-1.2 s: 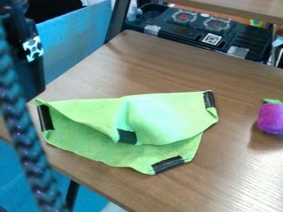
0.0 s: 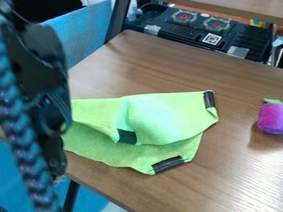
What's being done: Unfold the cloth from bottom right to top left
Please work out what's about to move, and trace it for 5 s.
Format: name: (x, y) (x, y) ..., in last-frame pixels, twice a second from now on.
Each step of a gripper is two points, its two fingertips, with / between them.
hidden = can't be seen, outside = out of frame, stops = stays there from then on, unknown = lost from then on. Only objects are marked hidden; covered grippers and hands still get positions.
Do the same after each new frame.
green cloth with black taped corners: (131, 128) (131, 128) (131, 128) (131, 128) (131, 128) (131, 129) (131, 129) (131, 127) (128, 118) (124, 109) (122, 108)
black robot gripper: (22, 142)/(35, 181) (53, 137)/(65, 179) (84, 132)/(94, 176) (92, 137)/(117, 163) (97, 139)/(133, 153) (101, 141)/(130, 151) (110, 126)/(127, 131) (119, 101)/(126, 102) (116, 69)/(121, 68) (108, 44)/(113, 42) (98, 43)/(102, 41)

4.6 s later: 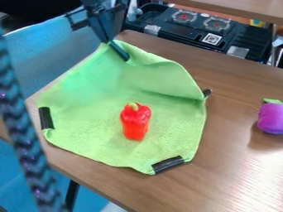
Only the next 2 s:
black robot gripper: (105, 43)/(110, 41) (96, 43)/(101, 41) (92, 46)/(97, 44) (78, 46)/(95, 40) (70, 46)/(95, 38)

